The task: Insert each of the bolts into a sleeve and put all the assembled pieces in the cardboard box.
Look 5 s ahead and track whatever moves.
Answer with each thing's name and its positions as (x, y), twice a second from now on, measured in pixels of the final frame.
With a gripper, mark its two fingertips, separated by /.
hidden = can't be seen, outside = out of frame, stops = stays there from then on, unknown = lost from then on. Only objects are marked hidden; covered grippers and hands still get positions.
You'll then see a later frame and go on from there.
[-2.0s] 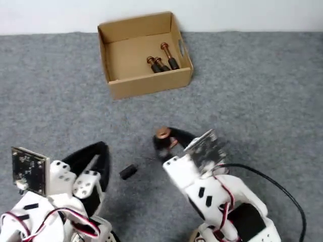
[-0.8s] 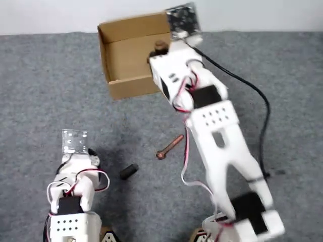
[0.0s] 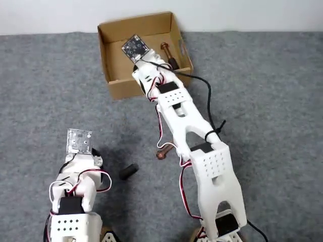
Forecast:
left gripper: (88, 150)/(94, 150) (79, 150)/(85, 150) (67, 154)/(73, 153) (52, 162)/(58, 161) (37, 170)/(43, 169) (37, 170)/(43, 169) (37, 170)/(43, 169) (38, 170)/(44, 169) (38, 170)/(44, 169) (38, 170)/(44, 169) (44, 166)/(50, 165)
right gripper: (140, 69)/(150, 65) (138, 68)/(149, 63) (136, 84)/(144, 78) (134, 120)/(135, 112) (132, 155)/(127, 146) (131, 173)/(125, 162) (131, 177)/(125, 167) (129, 173)/(124, 164) (132, 166)/(127, 158) (139, 161)/(134, 152) (149, 152)/(147, 144)

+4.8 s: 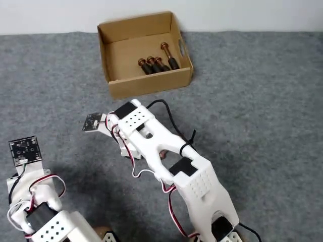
copper bolt: (170, 147) (170, 147) (170, 147) (170, 147) (170, 147) (170, 147) (170, 147) (171, 148) (163, 143) (120, 127) (117, 135)
left gripper: (38, 170)/(44, 169) (52, 158)/(58, 158) (67, 146)/(73, 146) (86, 140)/(94, 140) (114, 141)/(123, 144) (142, 143)/(153, 148) (160, 145)/(171, 152) (164, 149)/(171, 155) (158, 144)/(165, 148) (123, 125)/(121, 132) (120, 131)/(118, 140)
right gripper: (136, 157)/(131, 148) (168, 145)/(169, 138) (201, 132)/(208, 128) (225, 131)/(236, 129) (237, 146)/(249, 145) (250, 161)/(261, 161) (257, 170)/(269, 171) stops

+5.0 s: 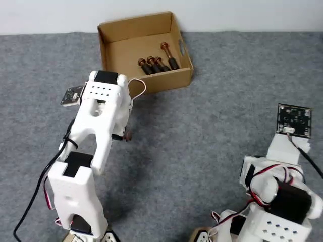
copper bolt: (117, 135) (117, 138) (118, 142) (118, 142) (118, 142) (117, 140) (109, 137) (104, 122) (100, 109) (120, 122) (134, 131)
black sleeve: hidden hidden hidden hidden hidden hidden (263, 163) (261, 159) (230, 146) (176, 148) (165, 151)
left gripper: (120, 131)/(118, 140) (116, 132)/(117, 141) (112, 132)/(116, 141) (115, 134)/(118, 143) (119, 136)/(122, 144) (122, 136)/(123, 143) (112, 130)/(116, 136) (103, 117)/(111, 119) (92, 105)/(103, 104) (108, 119)/(122, 116) (123, 126)/(136, 124)
right gripper: (257, 170)/(269, 171) (257, 170)/(269, 171) (257, 170)/(269, 171) (257, 170)/(269, 171) (257, 170)/(269, 171) (257, 170)/(269, 171) (256, 166)/(269, 166) (253, 159)/(266, 159) (222, 146)/(236, 146) (169, 149)/(181, 143) (158, 152)/(169, 145)

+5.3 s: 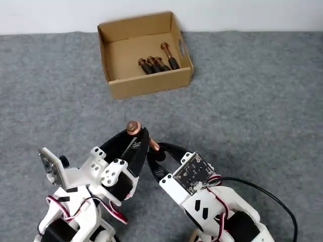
copper bolt: (142, 136) (144, 132) (146, 129) (146, 126) (136, 127) (115, 136) (114, 141) (115, 147) (118, 154) (121, 156) (117, 149)
black sleeve: (158, 154) (158, 154) (158, 154) (158, 154) (162, 151) (185, 142) (211, 142) stops
left gripper: (132, 131)/(144, 130) (136, 130)/(147, 130) (140, 130)/(150, 131) (142, 129)/(151, 131) (132, 128)/(140, 130) (111, 137)/(119, 139) (110, 140)/(119, 142) (111, 141)/(122, 143) (112, 144)/(127, 147) (116, 146)/(128, 148) (114, 139)/(124, 140)
right gripper: (151, 154)/(163, 146) (151, 155)/(163, 147) (151, 156)/(163, 147) (151, 156)/(162, 147) (155, 152)/(166, 144) (177, 142)/(190, 136) (204, 141)/(218, 138) stops

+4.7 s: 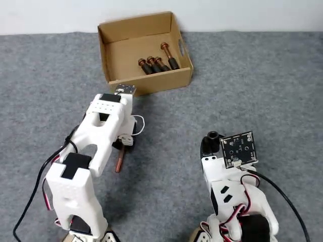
copper bolt: (122, 155) (115, 145) (108, 130) (126, 131) (132, 137) (137, 143) (142, 150) (147, 157) (158, 157) (175, 145) (189, 136)
black sleeve: (213, 142) (212, 140) (185, 156) (160, 167) (155, 165) (155, 163) (155, 163) (154, 164) (160, 161) (176, 149) (190, 140)
left gripper: (118, 146)/(128, 147) (112, 134)/(121, 136) (101, 122)/(113, 121) (116, 124)/(128, 123) (120, 129)/(132, 128) (126, 135)/(138, 134) (132, 143)/(144, 143) (138, 152)/(156, 158) (130, 154)/(153, 165) (100, 147)/(111, 151) (90, 150)/(97, 151)
right gripper: (205, 140)/(220, 138) (205, 138)/(219, 136) (177, 157)/(190, 151) (153, 168)/(164, 160) (148, 167)/(159, 159) (147, 165)/(159, 156) (148, 165)/(159, 156) (148, 166)/(159, 156) (154, 161)/(166, 152) (169, 148)/(183, 143) (183, 139)/(197, 136)

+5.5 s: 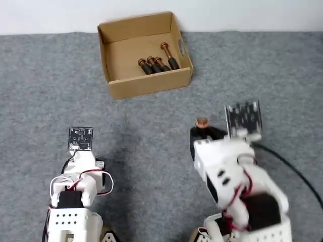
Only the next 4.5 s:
copper bolt: (202, 128) (188, 81) (174, 57) (160, 49) (155, 52) (149, 55) hidden hidden hidden hidden
black sleeve: (202, 133) (189, 85) (174, 62) (162, 52) hidden hidden hidden hidden hidden hidden
right gripper: (194, 132)/(209, 131) (180, 85)/(195, 83) (166, 62)/(180, 59) (153, 53)/(167, 51) (149, 56)/(162, 53) (144, 59)/(156, 55) (142, 54)/(156, 52) (140, 45)/(154, 42) (147, 45)/(161, 42) (155, 50)/(169, 47)

